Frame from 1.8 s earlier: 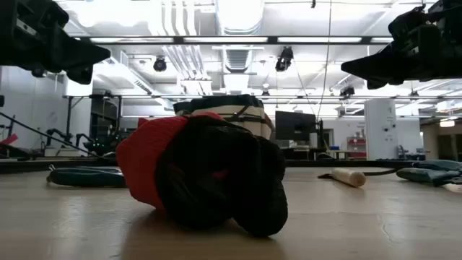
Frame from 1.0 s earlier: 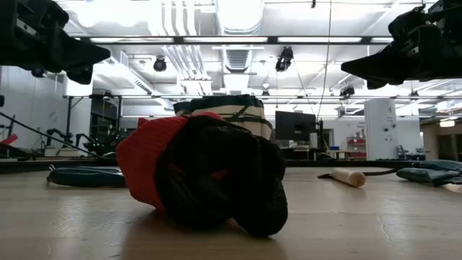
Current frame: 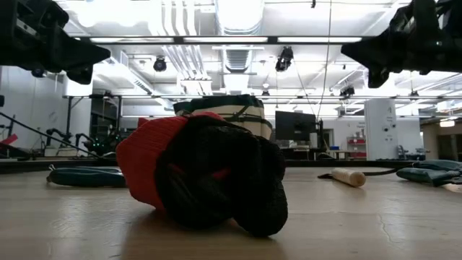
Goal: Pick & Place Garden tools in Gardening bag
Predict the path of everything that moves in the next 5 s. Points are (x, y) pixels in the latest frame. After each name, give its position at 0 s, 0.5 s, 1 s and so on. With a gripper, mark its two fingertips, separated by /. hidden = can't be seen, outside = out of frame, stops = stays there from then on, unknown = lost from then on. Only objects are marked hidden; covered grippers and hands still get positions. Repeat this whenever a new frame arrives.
red and black gloves: (202, 172) (202, 172) (202, 172) (202, 172) (202, 172) (202, 172) (202, 172) (215, 172) (219, 173) (217, 157) (214, 75)
robot's right gripper: (339, 51)/(339, 51) (342, 54)/(342, 54) (338, 84)/(338, 86) (322, 82)/(320, 97) (275, 26)/(266, 46) (219, 52)/(210, 71) (191, 82)/(177, 104) (184, 109)/(172, 127) (186, 126)/(183, 129) (189, 113)/(189, 113) (206, 37)/(206, 37)

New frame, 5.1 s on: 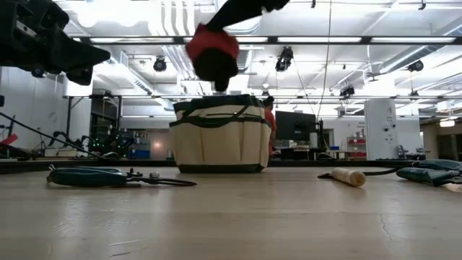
red and black gloves: (213, 56) (223, 56) (222, 81) (223, 90) hidden hidden hidden hidden hidden hidden hidden
robot's right gripper: (212, 28)/(212, 28) (221, 37)/(221, 37) (220, 64)/(220, 64) (218, 73)/(218, 73) (220, 71)/(223, 69) (269, 64)/(267, 63) (316, 90)/(313, 89) (351, 140)/(349, 136) (361, 166)/(359, 163) (365, 176)/(363, 174) (363, 175)/(362, 174)

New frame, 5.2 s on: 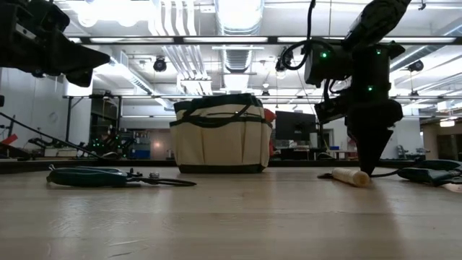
green pruning shears with strap: (436, 173) (436, 173) (436, 173) (436, 173) (436, 173) (411, 163) (379, 151) (342, 136) (293, 113) (282, 95) (266, 91)
robot's right gripper: (367, 175)/(366, 175) (364, 173)/(363, 173) (356, 173)/(356, 173) (359, 179)/(359, 179) (356, 179)/(356, 179) (336, 154)/(336, 154) (317, 100)/(317, 100) (303, 68)/(303, 69) (281, 31)/(281, 31) (264, 22)/(264, 22) (254, 23)/(254, 23)

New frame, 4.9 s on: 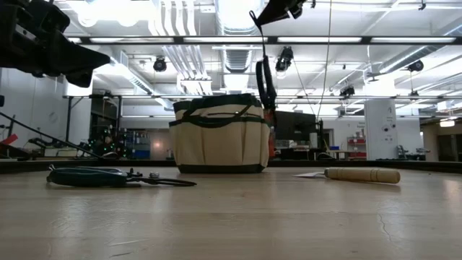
green pruning shears with strap: (268, 92) (261, 85) (262, 91) (268, 98) (273, 104) (274, 108) (269, 117) (265, 123) stops
robot's right gripper: (256, 25)/(256, 25) (252, 20)/(252, 20) (252, 27)/(252, 27) (264, 45)/(264, 45) (281, 39)/(281, 39) (286, 45)/(286, 45) (267, 52)/(267, 52) (251, 65)/(251, 65) (247, 60)/(247, 60) (251, 68)/(251, 68) (255, 59)/(257, 62)

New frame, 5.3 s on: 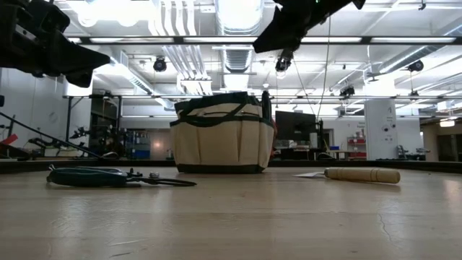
robot's right gripper: (254, 47)/(255, 51) (234, 64)/(236, 67) (206, 71)/(208, 74) (211, 84)/(213, 86) (216, 95)/(218, 96) (215, 94)/(217, 96) (215, 91)/(217, 93) (220, 102)/(221, 104) (235, 111)/(235, 111) (244, 105)/(244, 105) (240, 98)/(239, 98)

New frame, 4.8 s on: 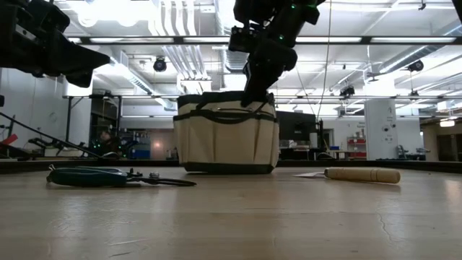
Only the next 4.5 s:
robot's left gripper: (107, 66)/(106, 65) (107, 66)/(106, 65) (107, 66)/(106, 65) (107, 66)/(106, 65) (109, 51)/(109, 50) (112, 27)/(111, 25) (110, 96)/(108, 91) (68, 116)/(61, 113) (54, 159)/(48, 159) (69, 171)/(64, 170)
robot's right gripper: (244, 105)/(243, 105) (238, 66)/(237, 70) (255, 9)/(251, 19) (284, 5)/(284, 6) outside (328, 24)/(328, 24) (323, 40)/(323, 40) (323, 42)/(323, 42) (318, 53)/(318, 53) (312, 58)/(312, 58)

